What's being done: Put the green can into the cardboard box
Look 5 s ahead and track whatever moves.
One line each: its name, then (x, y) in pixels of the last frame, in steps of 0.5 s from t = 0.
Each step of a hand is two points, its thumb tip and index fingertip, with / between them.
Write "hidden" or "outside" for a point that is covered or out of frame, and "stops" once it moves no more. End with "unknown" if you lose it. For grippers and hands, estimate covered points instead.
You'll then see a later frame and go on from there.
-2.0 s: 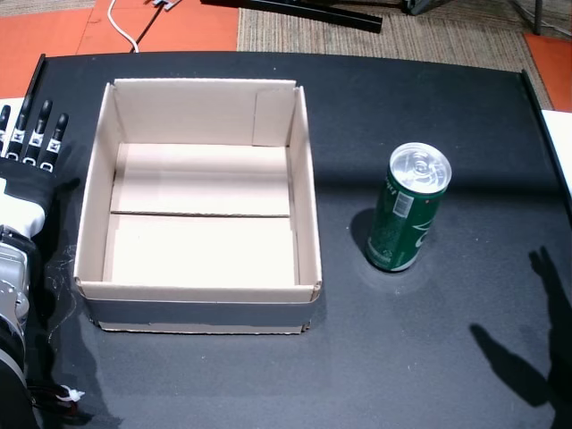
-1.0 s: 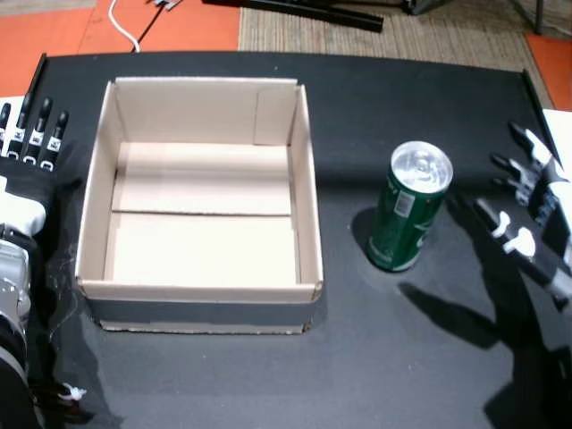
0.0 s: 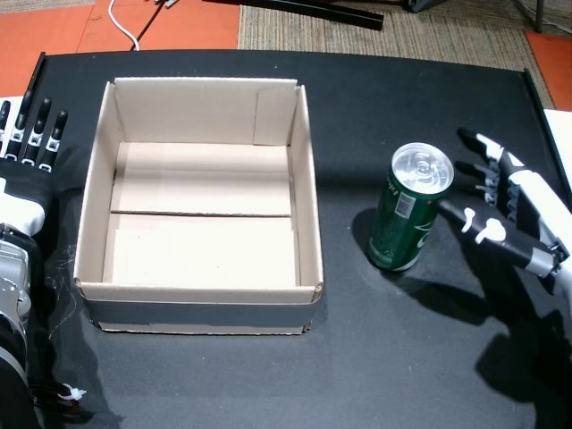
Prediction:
green soda can: (408, 208) (408, 208) (405, 205) (402, 201) (402, 200) (401, 199) (403, 193) (404, 187) (417, 114) (433, 2) hidden
right robot hand: (441, 205)/(459, 131) (413, 206)/(429, 134) (372, 187)/(390, 122) (354, 187)/(370, 124) (360, 202)/(374, 144) (366, 217)/(379, 164) (367, 210)/(375, 169) (366, 196)/(374, 161) (376, 127)/(390, 85) outside outside

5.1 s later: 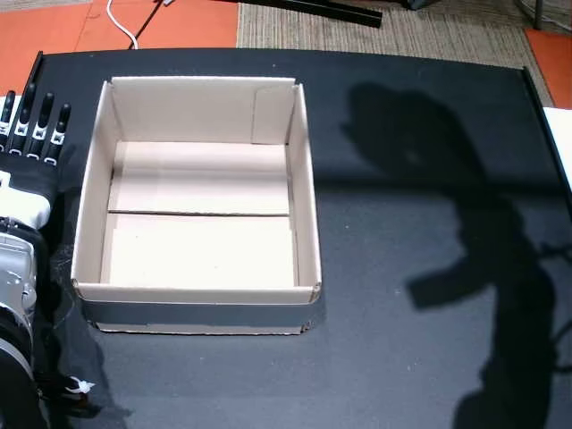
green soda can: hidden hidden hidden (183, 0) (202, 84) (207, 122) (211, 167) (220, 196) (222, 182) (226, 171) (229, 163)
left robot hand: (0, 128)/(12, 92) (0, 127)/(20, 92) (7, 128)/(26, 94) (10, 129)/(30, 91) (14, 121)/(36, 87) (19, 119)/(40, 87) (23, 118)/(43, 90) (23, 122)/(44, 94) stops
right robot hand: outside outside outside outside (173, 143)/(179, 70) (173, 159)/(179, 88) (181, 206)/(181, 133) (197, 237)/(186, 162) (189, 224)/(180, 147) (174, 213)/(165, 132) (161, 171)/(157, 96)

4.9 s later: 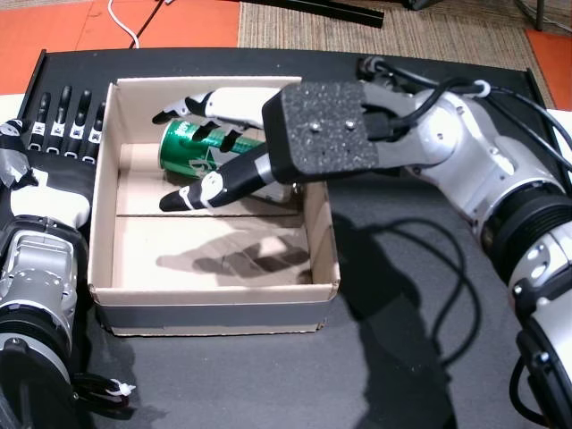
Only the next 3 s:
left robot hand: (25, 125)/(47, 94) (20, 123)/(41, 89) (14, 123)/(33, 91) (11, 123)/(29, 91) (8, 122)/(26, 90) (3, 120)/(20, 85) (0, 118)/(16, 81)
right robot hand: (161, 205)/(154, 120) (163, 34)/(170, 0) outside outside outside outside (563, 282)/(570, 232)

